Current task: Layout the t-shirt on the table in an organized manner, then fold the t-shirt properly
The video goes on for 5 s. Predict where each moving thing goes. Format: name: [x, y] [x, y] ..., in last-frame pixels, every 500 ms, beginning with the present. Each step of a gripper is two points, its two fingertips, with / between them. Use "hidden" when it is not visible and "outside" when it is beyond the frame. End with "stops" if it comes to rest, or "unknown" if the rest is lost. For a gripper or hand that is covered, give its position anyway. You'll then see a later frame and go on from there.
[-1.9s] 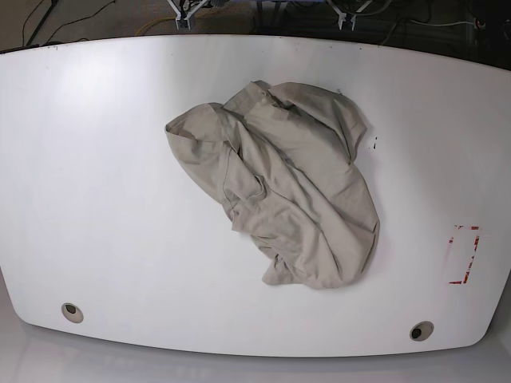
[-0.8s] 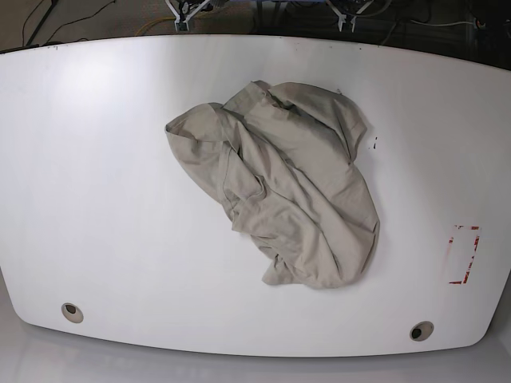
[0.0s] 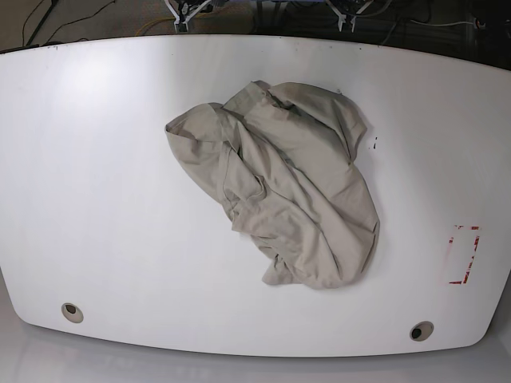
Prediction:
robot's left gripper: [343, 7]/[336, 6] [343, 5]/[336, 4] [344, 3]/[337, 3] [353, 8]/[347, 7] [352, 11]/[346, 10] [351, 7]/[345, 6] [358, 2]/[351, 1] outside [387, 0]/outside [402, 10]/[393, 8] [411, 27]/[402, 25]
robot's right gripper: [208, 11]/[206, 11] [207, 12]/[205, 11] [204, 6]/[203, 6] [209, 22]/[208, 22] [208, 17]/[207, 17] [205, 3]/[204, 2] outside outside outside [161, 0]/[159, 0] [159, 38]/[157, 38]

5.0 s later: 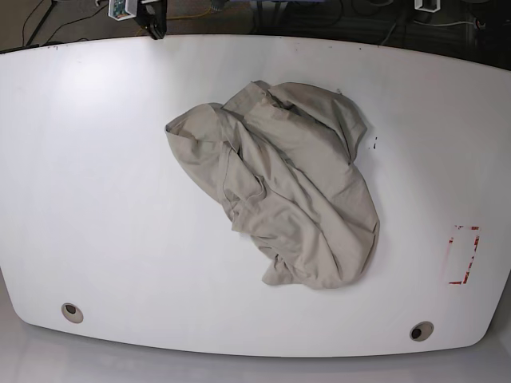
robot's left gripper: [411, 27]/[402, 25] [415, 65]/[406, 65] [414, 82]/[405, 81] [413, 80]/[403, 79] [404, 88]/[372, 85] [408, 111]/[369, 113] [397, 133]/[360, 135] [393, 121]/[357, 124] [376, 130]/[341, 131] [358, 134]/[338, 134] [348, 130]/[346, 130]
robot's right gripper: [159, 38]/[157, 38] [159, 79]/[156, 80] [171, 112]/[168, 113] [201, 113]/[182, 118] [216, 117]/[196, 124] [217, 123]/[198, 130] [214, 123]/[195, 129] [214, 122]/[195, 129] [214, 122]/[195, 129] [214, 122]/[195, 129] [213, 139]/[194, 145]

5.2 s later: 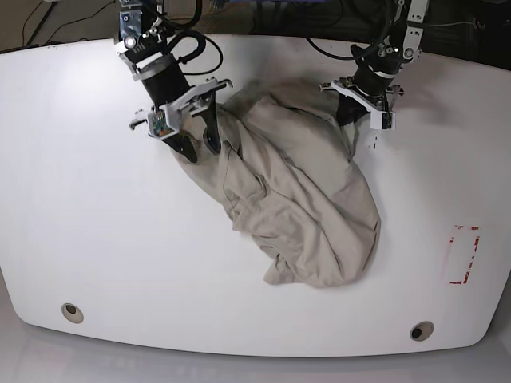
beige t-shirt: [283, 177] [291, 167] [294, 163] [296, 160] [296, 160] [294, 161] [293, 162] [288, 157] [285, 157] [288, 200] [293, 269]
robot's left gripper: [348, 126]/[346, 126] [350, 112]/[348, 112] [355, 107]/[354, 107] [357, 105]/[356, 105] [357, 105]/[355, 105] [357, 105]/[355, 105] [362, 108]/[360, 108] [395, 121]/[392, 120] [445, 168]/[443, 168] [494, 263]/[492, 263] outside
robot's right gripper: [216, 155]/[196, 162] [231, 202]/[212, 208] [252, 207]/[220, 215] [261, 201]/[231, 208] [269, 210]/[240, 217] [261, 212]/[260, 212] [246, 214]/[245, 214] [187, 223]/[186, 223] [137, 267]/[136, 267] [100, 328]/[99, 328] outside

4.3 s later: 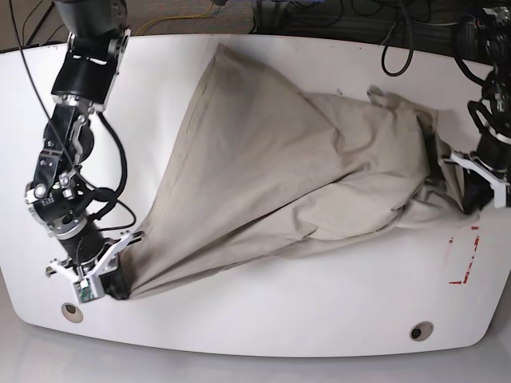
beige t-shirt: [286, 172] [291, 241] [296, 310] [291, 312] [276, 229] [274, 192] [278, 185] [281, 178] [284, 170] stops
robot's left gripper: [474, 221]/[472, 220] outside outside outside [474, 211]/[473, 212] [451, 154]/[449, 154] [465, 133]/[463, 133] [473, 120]/[471, 120] [468, 112]/[466, 112] stops
robot's right gripper: [119, 298]/[118, 299] [67, 379]/[66, 379] outside [42, 331]/[41, 331] [70, 213]/[69, 213] [90, 160]/[89, 160] [93, 141]/[92, 142] [99, 130]/[99, 130] [105, 121]/[104, 121] [119, 112]/[95, 117] [113, 120]/[82, 124]

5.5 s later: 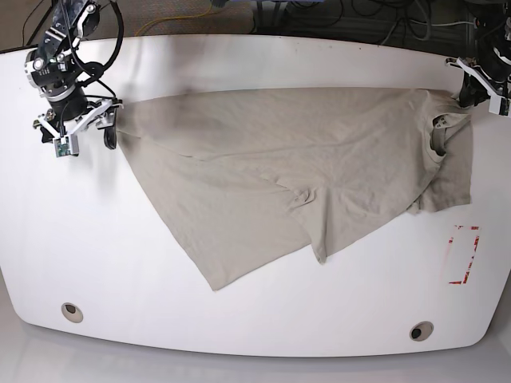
robot's left gripper: [467, 110]/[466, 110] [467, 107]/[465, 107] [480, 110]/[451, 103] [492, 111]/[463, 104] [507, 104]/[481, 105] [486, 102]/[462, 104] [481, 112]/[462, 117] [468, 119]/[450, 123] [461, 121]/[453, 122] stops
robot's right gripper: [109, 149]/[78, 154] [110, 148]/[78, 153] [119, 148]/[87, 154] [118, 151]/[87, 157] [120, 152]/[89, 157] [125, 152]/[94, 156] [124, 151]/[93, 156] [124, 151]/[93, 156] [124, 151]/[93, 156] [124, 152]/[93, 156] [153, 196]/[124, 203]

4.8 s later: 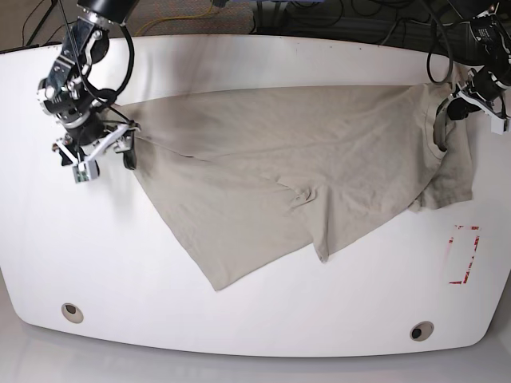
robot's right gripper: [134, 171]/[103, 177] [161, 228]/[133, 233] [183, 263]/[157, 265] [194, 257]/[170, 254] [223, 256]/[199, 254] [230, 257]/[206, 255] [213, 253]/[209, 253] [215, 259]/[189, 256] [201, 260]/[166, 255] [213, 257]/[180, 252] [228, 257]/[195, 252]

